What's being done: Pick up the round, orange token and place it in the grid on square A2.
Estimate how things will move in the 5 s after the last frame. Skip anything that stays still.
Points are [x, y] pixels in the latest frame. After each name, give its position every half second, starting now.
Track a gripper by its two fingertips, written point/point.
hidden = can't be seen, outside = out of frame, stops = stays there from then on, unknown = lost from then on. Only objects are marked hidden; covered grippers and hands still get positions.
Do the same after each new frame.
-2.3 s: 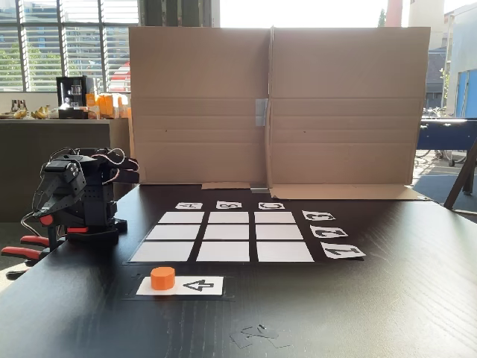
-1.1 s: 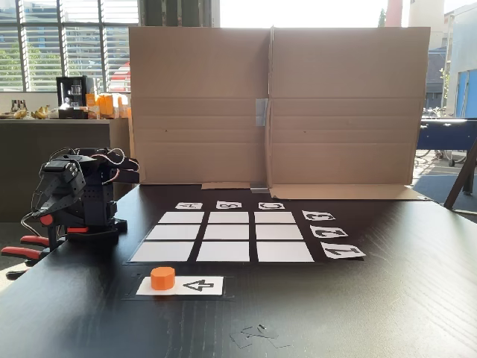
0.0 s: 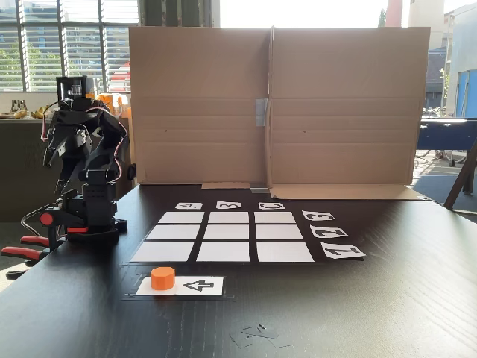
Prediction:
round orange token: [162, 278] [162, 278] [162, 278] [162, 278] [162, 278] [162, 278] [163, 277] [151, 269] [139, 238] [148, 201] [151, 189]
gripper: [56, 196]/[48, 181] [65, 183]/[56, 168] [83, 213]/[77, 211] [121, 237]/[127, 243] [145, 259]/[155, 270] [155, 266]/[166, 279] [157, 275]/[166, 290] [149, 278]/[152, 283] [133, 247]/[136, 247] [138, 211]/[148, 208] [143, 197]/[156, 194]

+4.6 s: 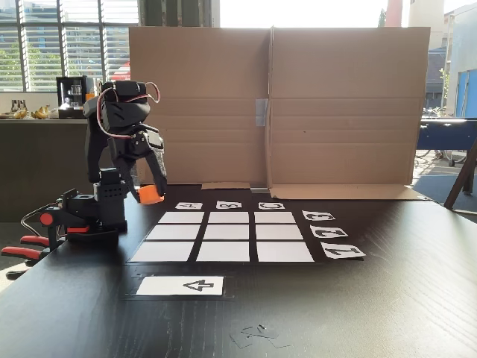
round orange token: [151, 194] [151, 187] [165, 184] [176, 185] [176, 203] [174, 217] [174, 223] [173, 225] stops
gripper: [141, 205]/[152, 202] [142, 196]/[155, 194] [154, 186]/[165, 183] [173, 192]/[180, 190] [174, 209]/[179, 207] [172, 225]/[176, 222] [170, 235]/[174, 232] [171, 236]/[175, 233] [170, 237]/[178, 230] [197, 223]/[209, 215] [213, 154]/[229, 140]

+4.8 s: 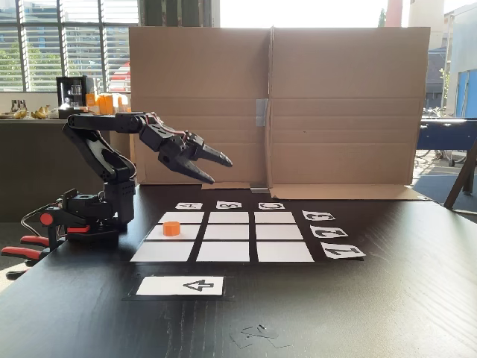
gripper: [213, 188]/[228, 177] [183, 122]/[200, 101] [89, 101]/[96, 74] [24, 131]/[26, 113] [14, 177]/[14, 176] [24, 208]/[24, 208] [29, 215]/[29, 215] stops

